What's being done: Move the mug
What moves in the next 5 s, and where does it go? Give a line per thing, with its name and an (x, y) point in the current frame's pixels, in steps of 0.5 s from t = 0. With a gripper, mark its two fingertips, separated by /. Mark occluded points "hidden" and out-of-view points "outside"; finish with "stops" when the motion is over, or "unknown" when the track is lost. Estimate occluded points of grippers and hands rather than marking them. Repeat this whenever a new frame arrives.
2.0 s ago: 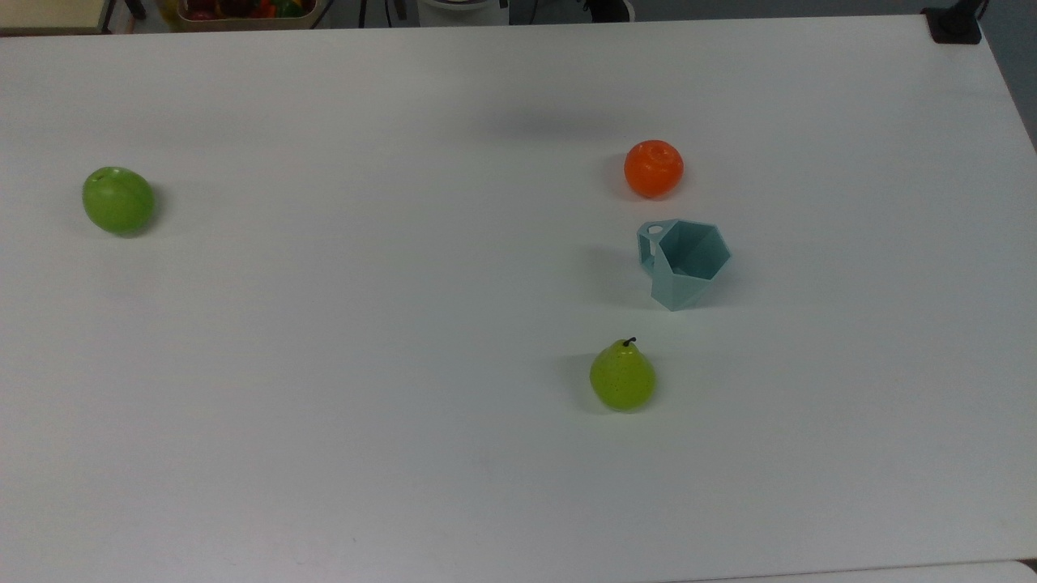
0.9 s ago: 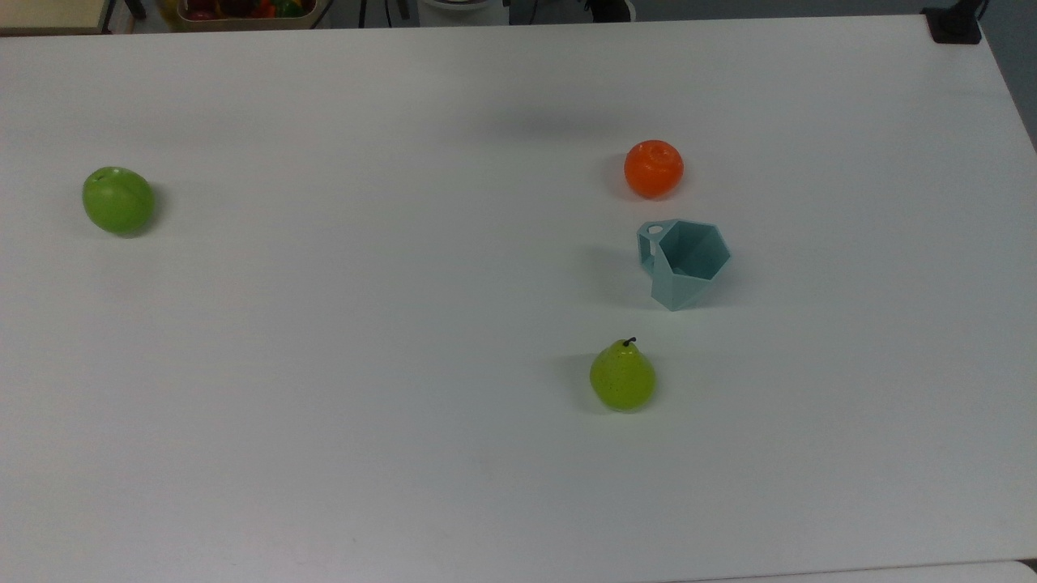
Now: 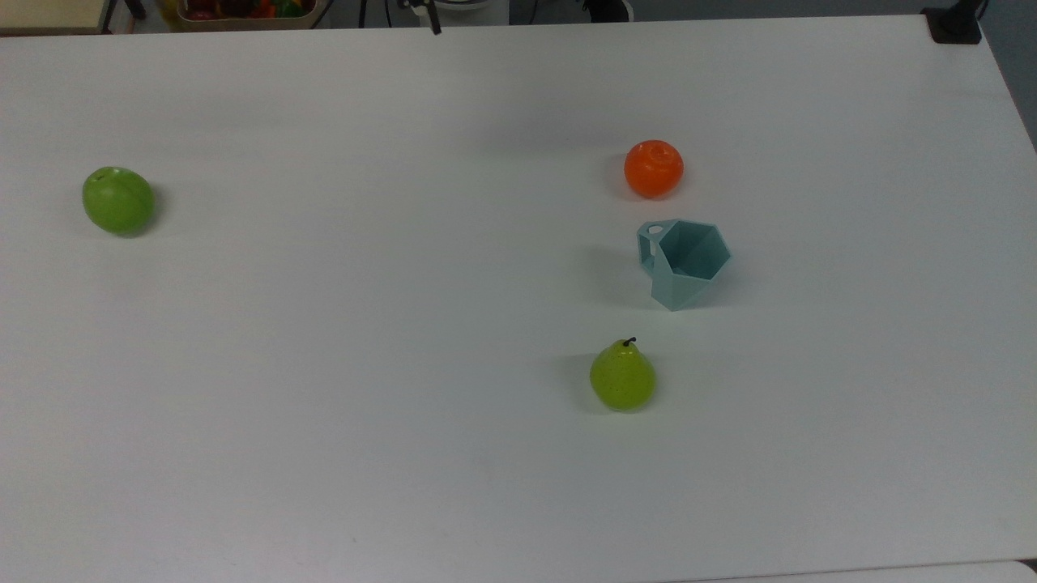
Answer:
gripper: (442, 22)/outside (509, 59)/(559, 34) (560, 123)/(604, 96) (605, 196)/(646, 167) (629, 239)/(666, 210) (633, 262)/(666, 236) (642, 270)/(665, 253) (648, 267)/(661, 258) (648, 267)/(661, 258) (648, 267)/(661, 258) (656, 253)/(670, 244)

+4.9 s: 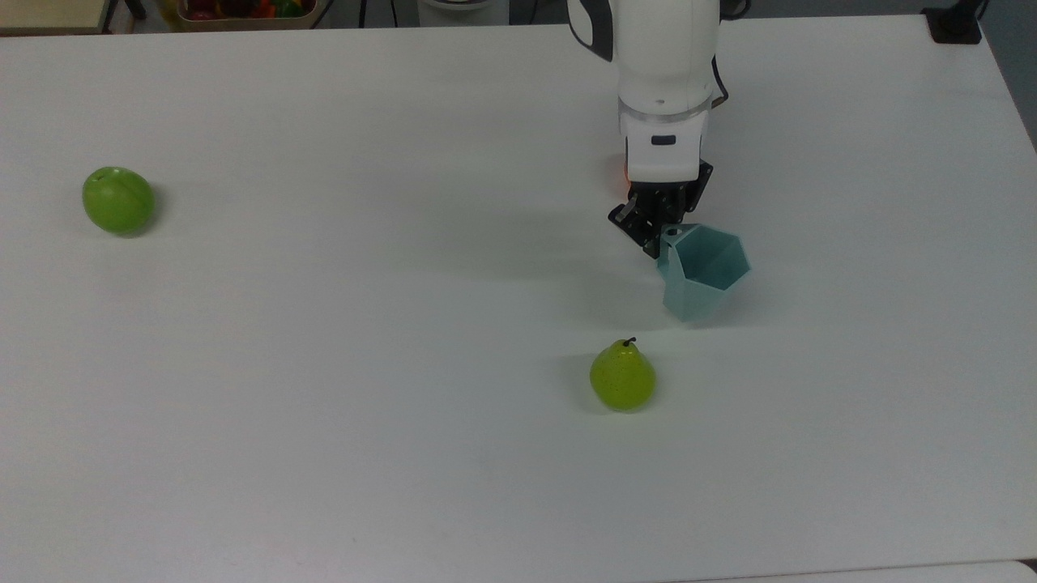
light blue hexagonal mug: (703, 270) (684, 209) (578, 97) (420, 53) (386, 89) (394, 138) (393, 169) stops
gripper: (654, 260)/(667, 251) (633, 187)/(649, 179) (533, 63)/(554, 57) (398, 15)/(419, 12) (373, 63)/(392, 60) (380, 117)/(397, 115) (379, 150)/(396, 148) (376, 155)/(405, 152) (367, 125)/(434, 120) (366, 16)/(446, 10) outside

